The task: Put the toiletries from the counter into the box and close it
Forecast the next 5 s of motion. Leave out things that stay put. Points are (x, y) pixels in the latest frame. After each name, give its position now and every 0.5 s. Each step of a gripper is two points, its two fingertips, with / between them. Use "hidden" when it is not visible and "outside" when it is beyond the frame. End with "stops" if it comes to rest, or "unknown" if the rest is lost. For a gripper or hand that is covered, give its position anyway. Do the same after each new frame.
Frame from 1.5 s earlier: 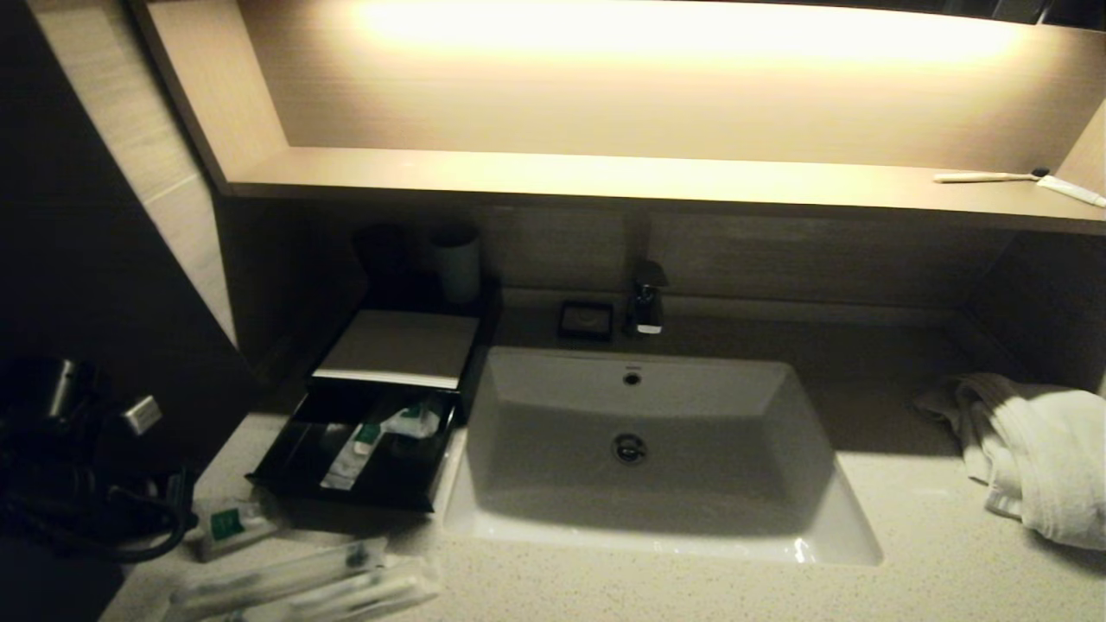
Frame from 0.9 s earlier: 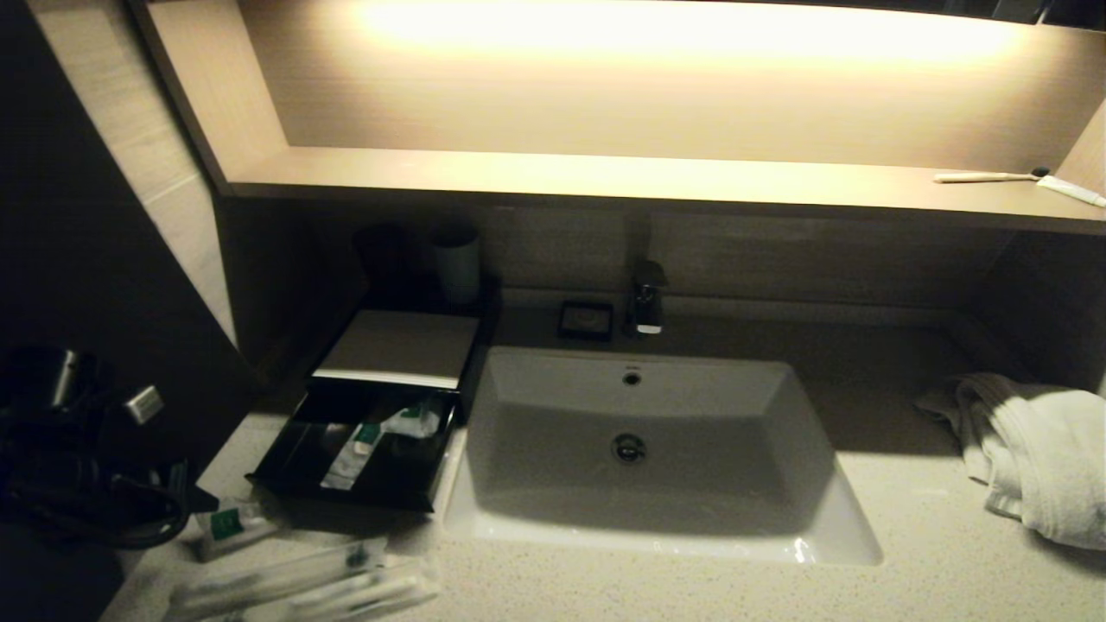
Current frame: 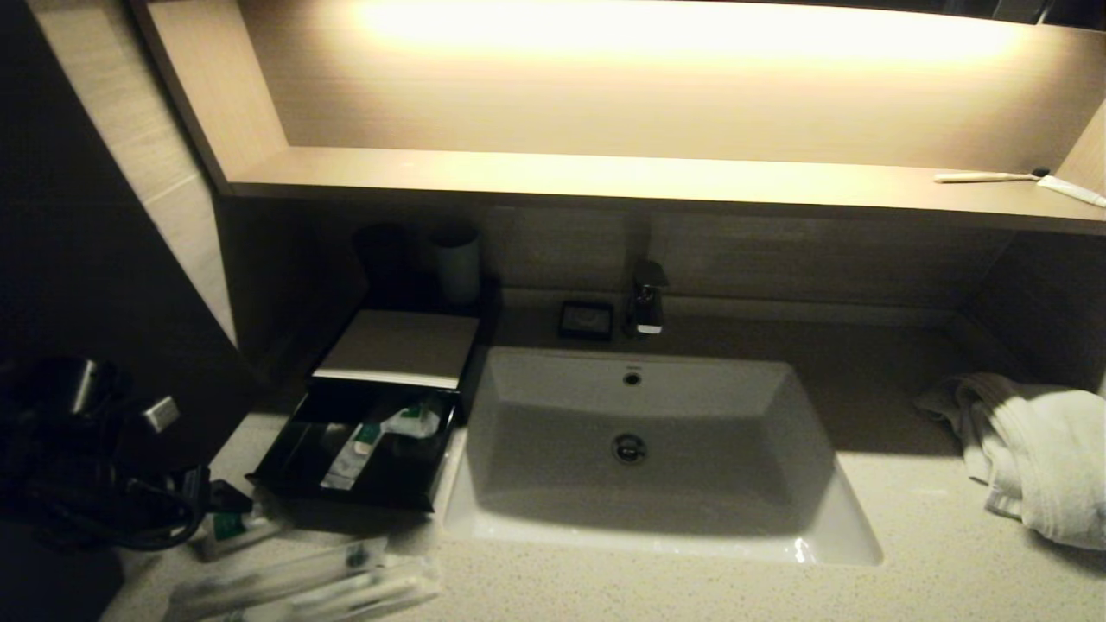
small white and green packet: (235, 525) (236, 525) (236, 524) (235, 524) (225, 526) (213, 527) (200, 525) (199, 525) (188, 499) (206, 446) (305, 418)
robot's left gripper: (165, 536)/(249, 513) (164, 540)/(254, 517) (162, 541)/(254, 518) (160, 535)/(251, 512) (146, 535)/(240, 511) (152, 534)/(229, 514) (190, 525)/(192, 525) (190, 525)/(192, 525) (175, 499)/(177, 498) (191, 447)/(193, 447) (311, 406)/(313, 406)

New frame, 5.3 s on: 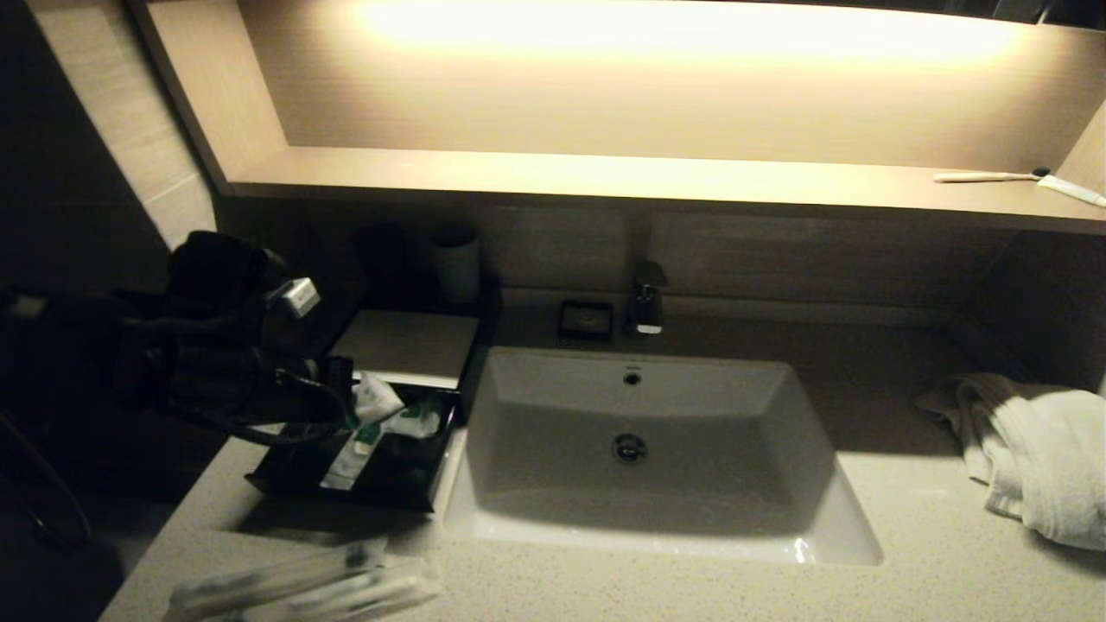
small white and green packet: (361, 404) (379, 421) (397, 438) (411, 449) (412, 447) (407, 449) stops
robot's left gripper: (349, 403)/(350, 403) (381, 416)/(383, 416) (398, 440)/(400, 440) (398, 450)/(400, 450) (394, 450)/(397, 450) (387, 448)/(389, 448) (384, 452)/(386, 452) (382, 455)/(384, 455) (372, 455)/(396, 456) (345, 440)/(407, 439) (292, 406)/(372, 400)

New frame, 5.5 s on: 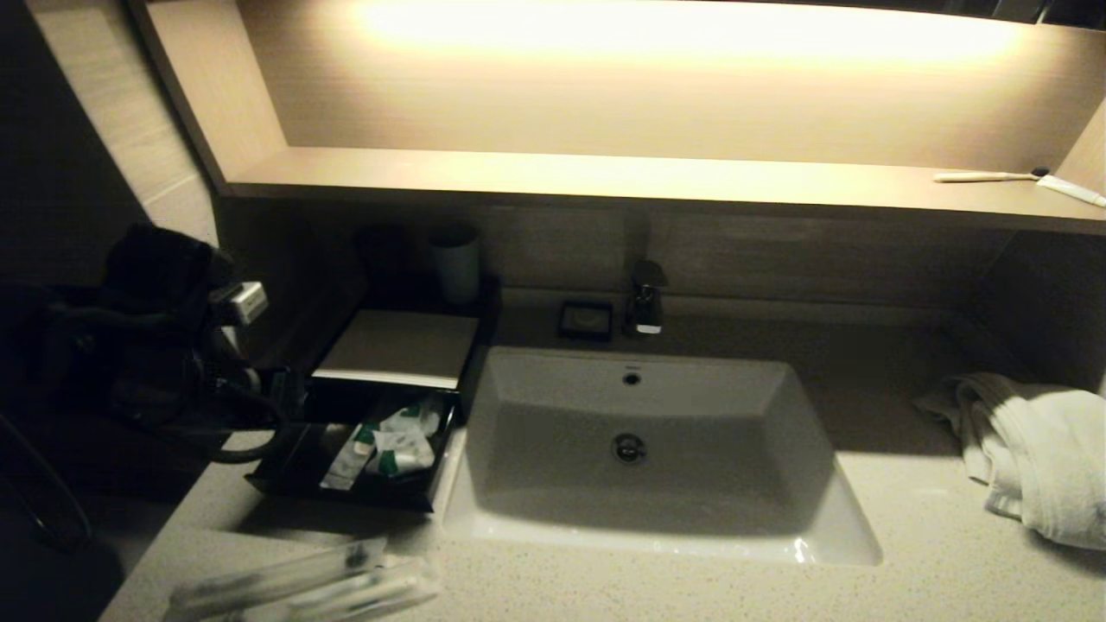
robot's left gripper: (267, 414)/(291, 414) (218, 464)/(221, 464) (208, 542)/(210, 543) (202, 592)/(203, 594) outside outside outside (245, 603)/(246, 605) (236, 597)/(236, 600) (216, 574)/outside (222, 573)/outside

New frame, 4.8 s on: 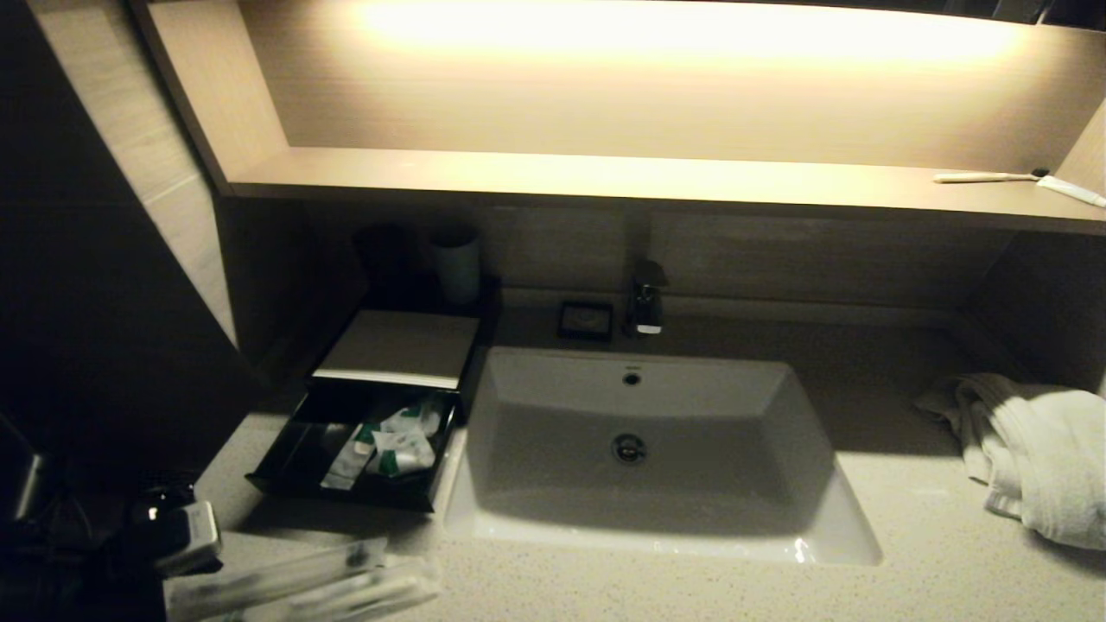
wrapped toothbrush: (280, 577) (280, 577) (280, 577) (280, 577) (281, 577) (288, 572) (284, 565) (276, 551) (264, 513) (239, 484) (220, 467)
long wrapped white toiletry: (325, 601) (325, 601) (325, 601) (325, 601) (324, 600) (320, 582) (311, 565) (300, 548) (289, 509) (267, 472) (246, 453)
robot's left gripper: (217, 573)/outside (229, 572)/outside (230, 570)/outside (233, 571)/outside (233, 569)/outside (235, 596)/outside (232, 605)/(233, 614) (224, 591)/(226, 600) (218, 562)/(220, 570) (201, 528)/(205, 533) (184, 520)/(188, 524)

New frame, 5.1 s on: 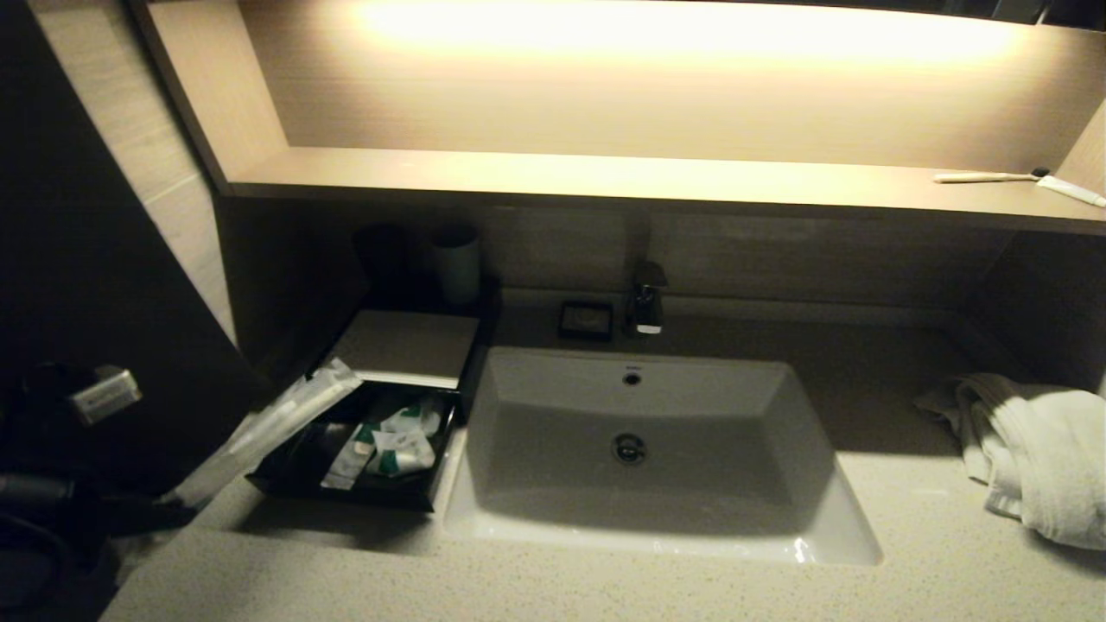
wrapped toothbrush: (218, 465) (213, 478) (238, 461) (258, 463) (274, 460) (289, 453) (300, 449) (304, 451) (308, 447) (313, 446) (318, 446)
long wrapped white toiletry: (244, 451) (239, 464) (261, 452) (279, 455) (291, 454) (302, 450) (310, 446) (314, 447) (317, 446) stops
robot's left gripper: (182, 519)/(187, 522) (183, 527)/(191, 528) (202, 502)/(210, 503) (232, 505)/(241, 505) (247, 489)/(256, 488) (265, 482)/(272, 482) (282, 469)/(290, 469) (290, 472)/(298, 472) (295, 466)/(303, 466) (302, 465)/(310, 464) (313, 463)/(320, 463)

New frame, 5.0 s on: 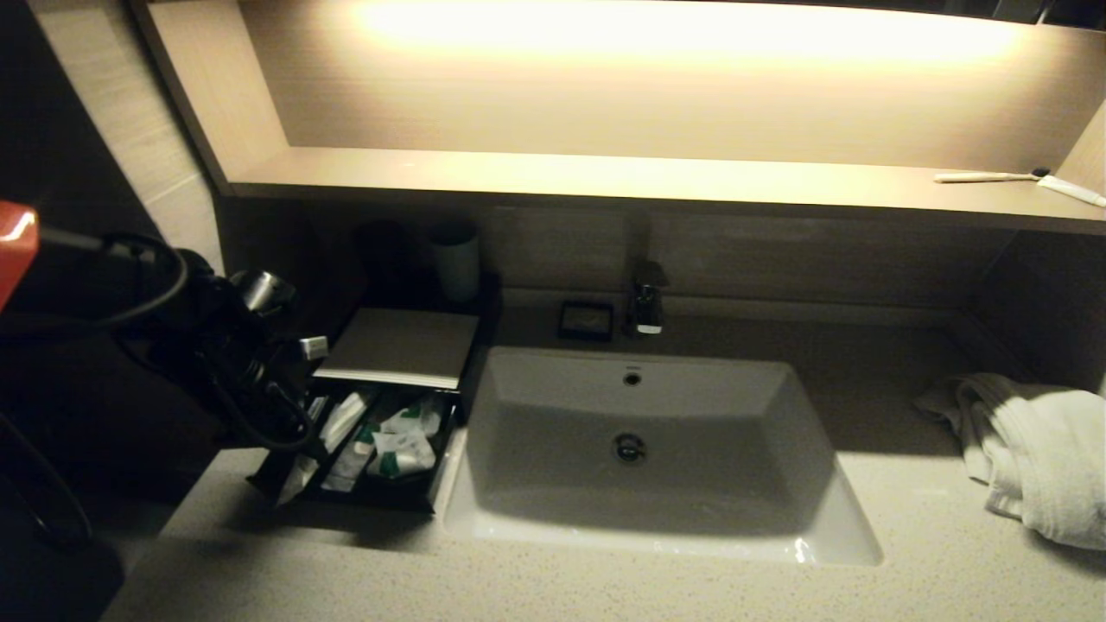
wrapped toothbrush: (318, 446) (321, 444) (325, 440) (330, 435) stops
long wrapped white toiletry: (325, 446) (328, 443) (332, 439) (337, 434) (340, 431) (340, 429) (343, 434) stops
robot's left gripper: (313, 463)/(320, 463) (317, 459)/(324, 459) (321, 449)/(328, 449) (327, 442)/(334, 442) (332, 439)/(338, 439) (335, 436)/(342, 436) (321, 429)/(358, 429) (302, 411)/(362, 411) (278, 406)/(325, 407) (260, 480)/(262, 481) (265, 499)/(267, 499)

